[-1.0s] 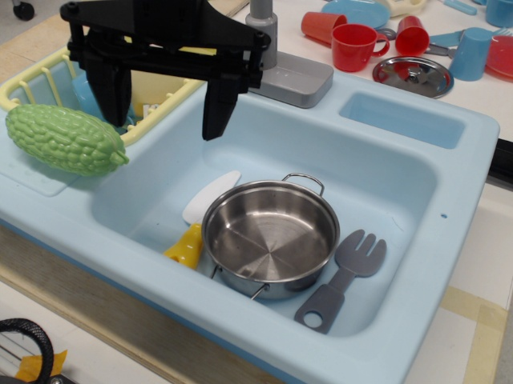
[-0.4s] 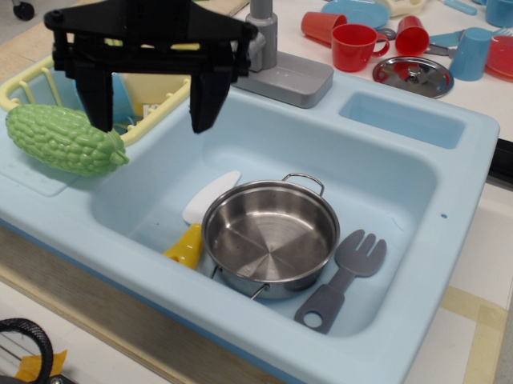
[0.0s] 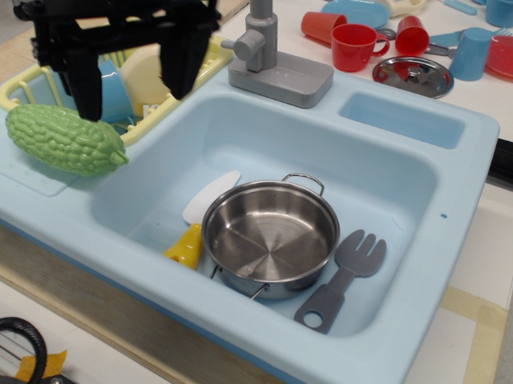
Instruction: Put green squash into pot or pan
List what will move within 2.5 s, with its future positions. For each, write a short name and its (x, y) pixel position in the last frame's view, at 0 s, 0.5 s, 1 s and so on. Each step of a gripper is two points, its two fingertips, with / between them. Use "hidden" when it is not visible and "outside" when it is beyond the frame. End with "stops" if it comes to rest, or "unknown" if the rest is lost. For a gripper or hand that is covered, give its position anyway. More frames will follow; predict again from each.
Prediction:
green bumpy squash: (66, 139) (66, 139) (67, 139) (93, 139) (204, 146) (256, 179)
black robot gripper: (91, 120)/(180, 98) (71, 127)/(139, 91) (61, 160)/(118, 118) (98, 185)/(146, 142) (204, 197)/(252, 152) (259, 231)/(306, 181)

